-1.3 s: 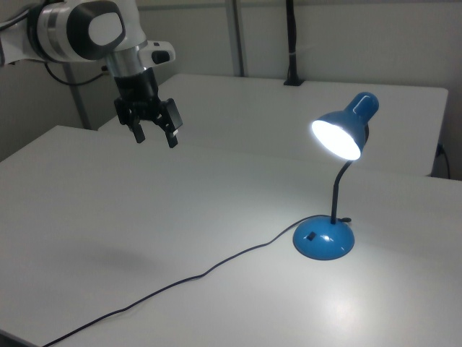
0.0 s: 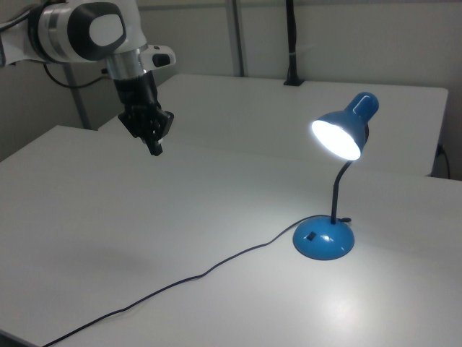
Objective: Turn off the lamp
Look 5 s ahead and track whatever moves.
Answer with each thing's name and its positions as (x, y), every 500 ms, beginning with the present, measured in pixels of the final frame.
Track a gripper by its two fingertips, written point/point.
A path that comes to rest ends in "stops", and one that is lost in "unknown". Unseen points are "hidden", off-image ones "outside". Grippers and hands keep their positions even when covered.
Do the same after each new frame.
gripper: (161, 154)/(155, 153) (171, 160)/(171, 159) (241, 189)/(241, 189) (285, 225)/(285, 225) (303, 239)/(303, 239) (309, 241)/(308, 241) (310, 239)/(310, 239) (311, 241)/(311, 240) (311, 241)/(311, 241) (311, 242)/(311, 242) (253, 212)/(253, 212)

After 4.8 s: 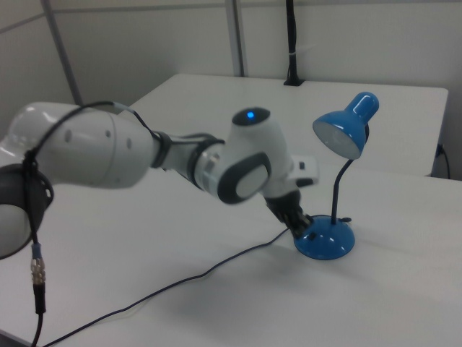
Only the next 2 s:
gripper: (300, 237)/(300, 237) (209, 197)/(209, 197) (160, 165)/(160, 165) (163, 156)/(152, 155) (173, 153)/(145, 149)

